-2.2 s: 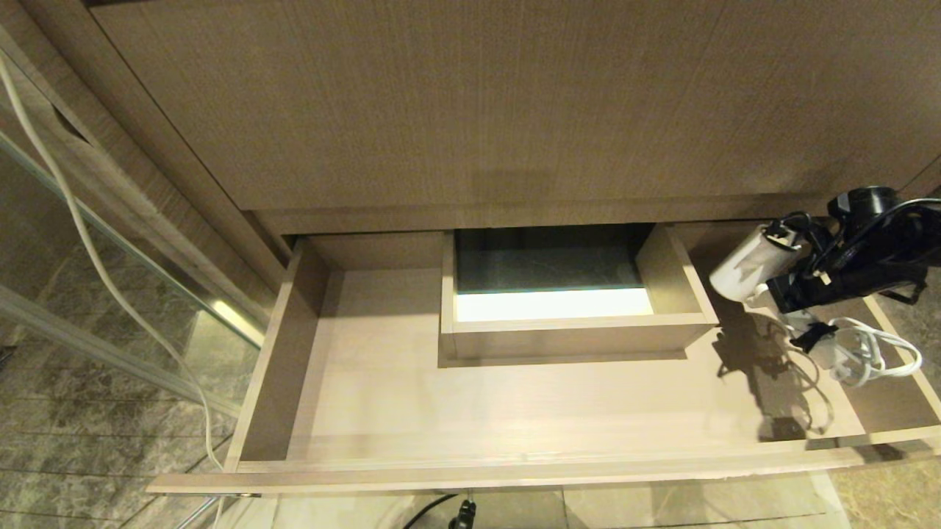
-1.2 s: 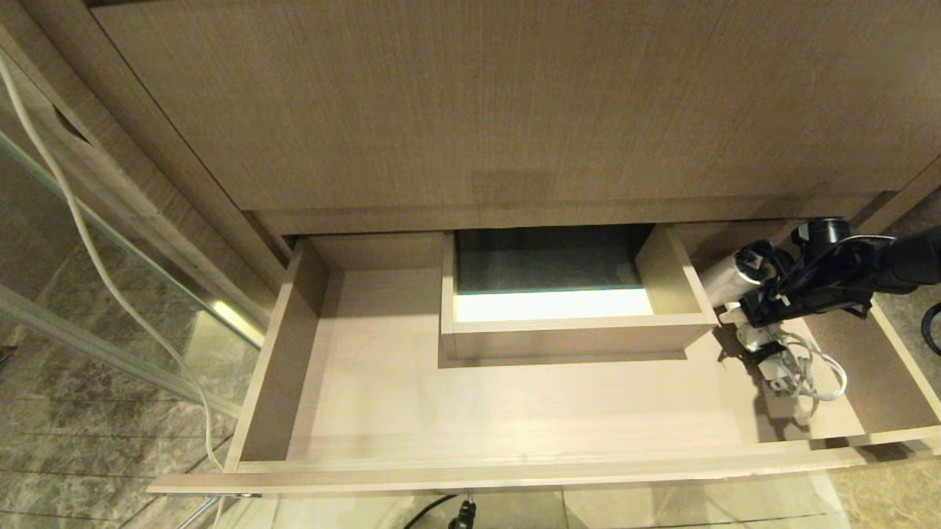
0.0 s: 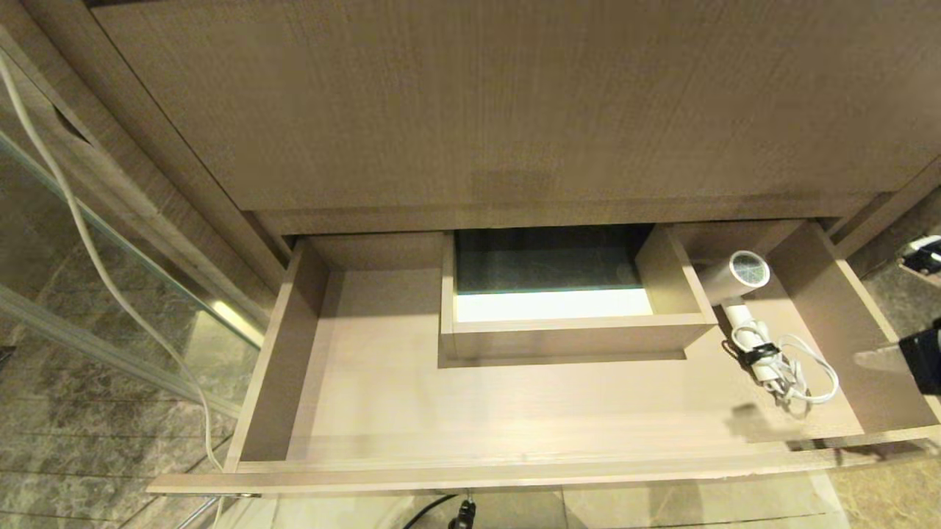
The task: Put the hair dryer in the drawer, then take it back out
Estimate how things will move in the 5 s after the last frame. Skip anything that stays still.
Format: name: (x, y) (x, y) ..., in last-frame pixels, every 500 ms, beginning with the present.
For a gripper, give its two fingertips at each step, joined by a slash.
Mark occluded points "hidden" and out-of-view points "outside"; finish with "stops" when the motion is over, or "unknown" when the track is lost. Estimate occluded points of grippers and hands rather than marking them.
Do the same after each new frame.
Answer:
white hair dryer: (756, 323) (756, 323) (756, 323) (755, 322) (735, 290) hidden hidden hidden hidden hidden hidden
light wooden drawer: (570, 359) (570, 359) (570, 359) (570, 358) (568, 329) (565, 293) (562, 261) stops
robot's right gripper: (859, 368)/(878, 360) outside outside (881, 496)/(882, 495) (850, 427)/(852, 426) (823, 285)/(825, 285) (859, 250)/(861, 250) outside outside outside outside

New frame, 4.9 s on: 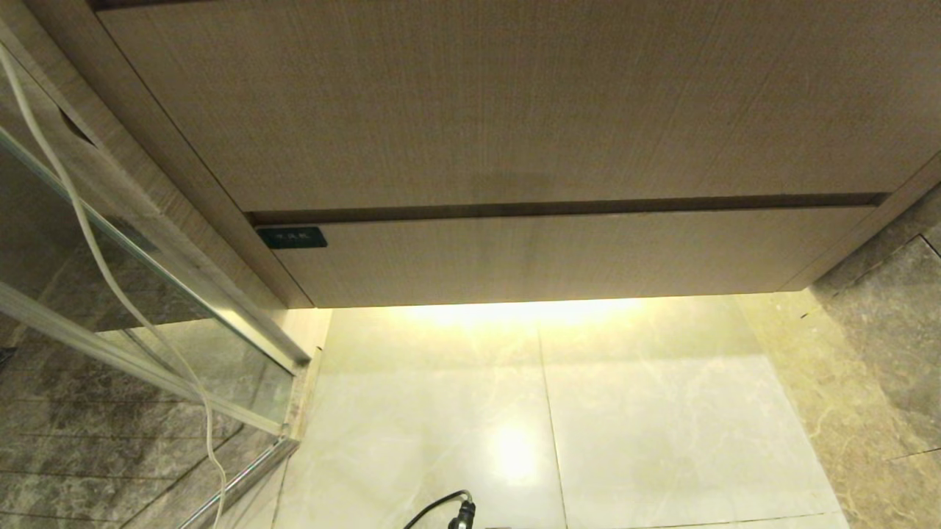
robot's right gripper: outside outside outside outside (773, 349)/(800, 327) (688, 311)/(701, 251) (656, 278)/(669, 215) (644, 277)/(661, 213) (630, 274)/(649, 211) (622, 267)/(640, 204) (616, 263)/(634, 202)

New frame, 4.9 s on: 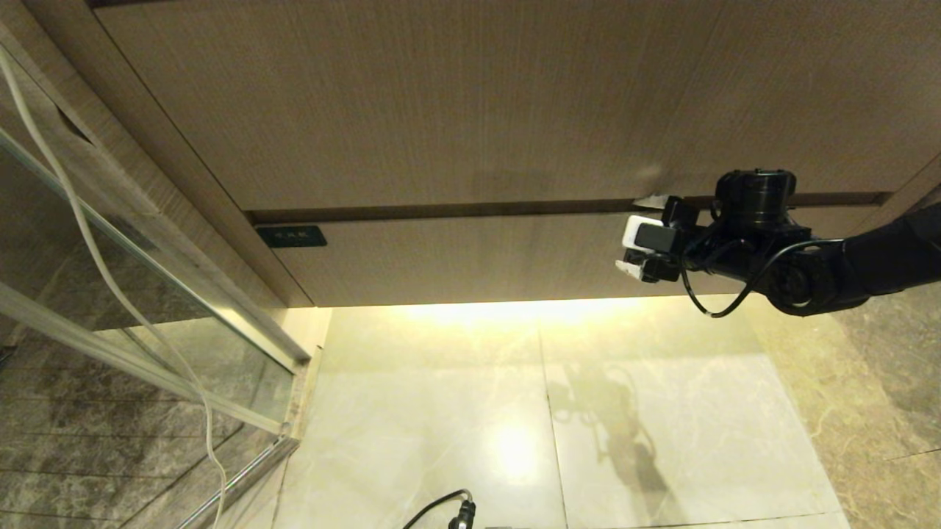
white hair dryer: hidden hidden hidden hidden (703, 235) (706, 242) (715, 253) (724, 268) (733, 283) (742, 297) (749, 308)
light wooden drawer: (560, 256) (560, 256) (562, 261) (562, 273) (563, 287) (563, 290) (565, 298) (566, 314) (568, 329) (569, 345) (570, 355)
robot's right gripper: (617, 263)/(635, 202) (611, 271)/(630, 213) (625, 295)/(649, 241) (636, 317)/(661, 262) (651, 315)/(678, 256) (738, 367)/(771, 290) (827, 412)/(912, 367) (873, 355)/(916, 341) (843, 306)/(845, 306) (790, 320)/(819, 313) (759, 320)/(809, 310)

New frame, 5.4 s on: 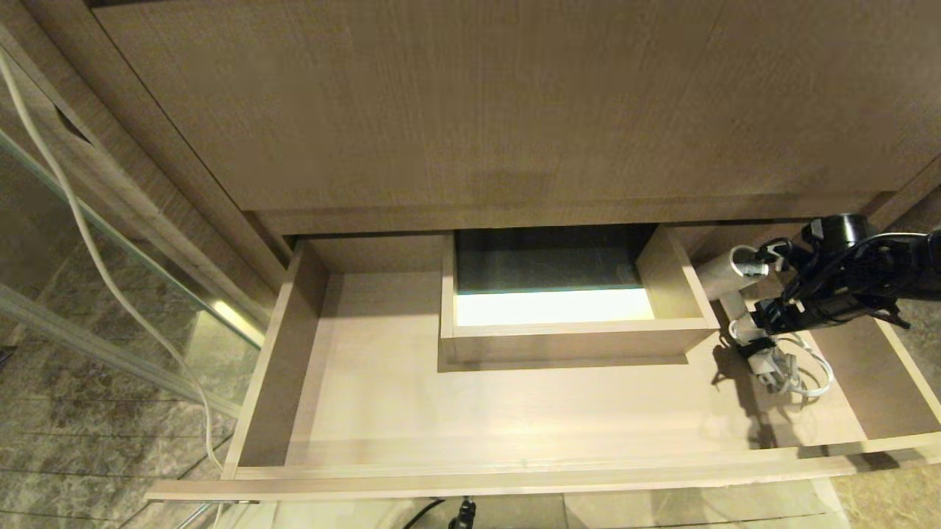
white hair dryer: (754, 316) (753, 316) (752, 316) (754, 315) (772, 307) (816, 293) (868, 278) (906, 256) (925, 231) hidden hidden
light wooden drawer: (570, 363) (570, 363) (570, 363) (570, 363) (570, 363) (570, 363) (570, 363) (570, 363) (570, 364) (570, 372) (568, 384)
robot's right gripper: (740, 333)/(793, 323) (715, 327)/(765, 318) (703, 320)/(752, 312) (714, 321)/(739, 315) (735, 310)/(753, 305) (768, 295)/(788, 289) (815, 287)/(840, 279) (885, 296)/(918, 285) outside outside outside

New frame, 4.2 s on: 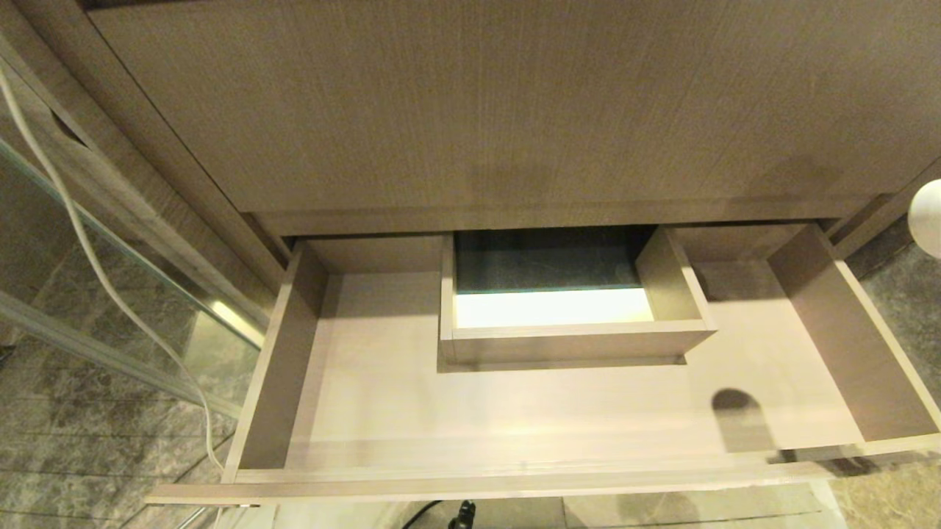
white hair dryer: (931, 222) hidden hidden hidden hidden (938, 223) hidden (930, 129) (913, 121) (890, 128) (878, 145)
light wooden drawer: (570, 364) (569, 377) (568, 389) (563, 402) (559, 414) (563, 433) (568, 460) (573, 482) stops
robot's right gripper: outside outside outside outside outside outside outside outside (932, 179)/outside (861, 175)/(893, 151) (862, 188)/(922, 146)

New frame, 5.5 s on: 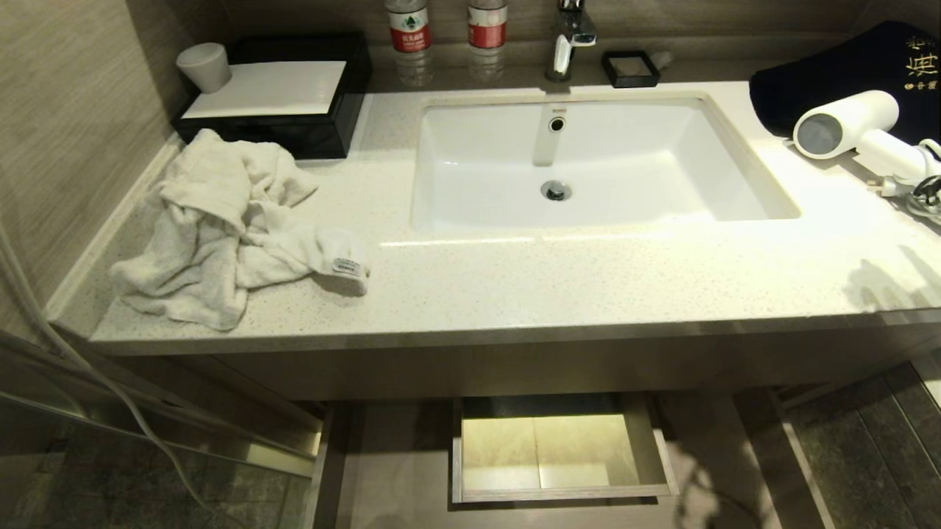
white hair dryer: (876, 151) (868, 142) (859, 133) (841, 115) (826, 84) (858, 44) (904, 9) hidden hidden hidden hidden
light wooden drawer: (573, 485) (572, 476) (570, 468) (566, 448) (562, 423) (564, 410) (569, 400) (570, 386) (570, 379) stops
robot's right gripper: outside outside outside outside outside outside outside outside (936, 487)/(938, 487) (933, 461)/(935, 461) outside

